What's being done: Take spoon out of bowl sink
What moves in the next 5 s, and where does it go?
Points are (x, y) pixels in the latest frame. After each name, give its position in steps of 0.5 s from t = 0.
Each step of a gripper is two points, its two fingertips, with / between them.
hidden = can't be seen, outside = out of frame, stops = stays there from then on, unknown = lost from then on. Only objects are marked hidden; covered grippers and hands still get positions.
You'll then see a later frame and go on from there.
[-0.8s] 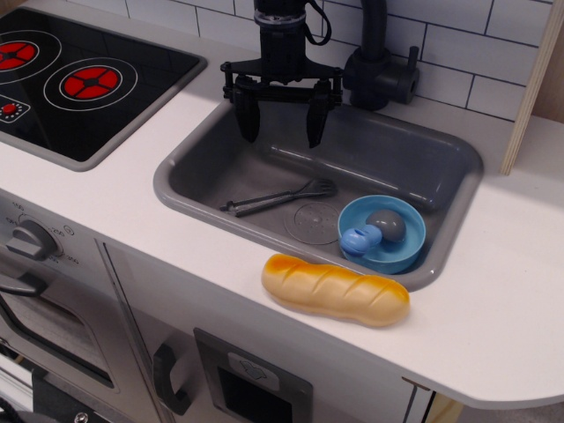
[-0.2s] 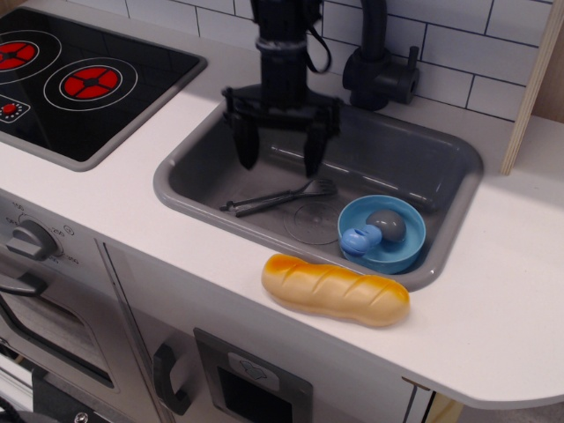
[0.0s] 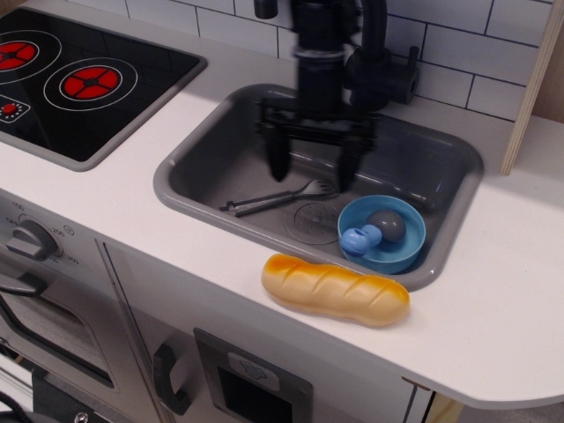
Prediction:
gray spoon with blue handle: (374, 233) (374, 233) (374, 233) (374, 233) (374, 233) (377, 232) (386, 213) (371, 180) (327, 168) (295, 184) (289, 201)
black robot gripper: (279, 181)/(343, 191) (320, 191)/(386, 207) (336, 206)/(403, 226) (318, 228)/(381, 250) (325, 236)/(372, 253) (336, 238)/(373, 251) (347, 221)/(381, 230) (333, 188)/(366, 193) (288, 175)/(320, 180) (253, 192)/(283, 198) (245, 206)/(281, 215)

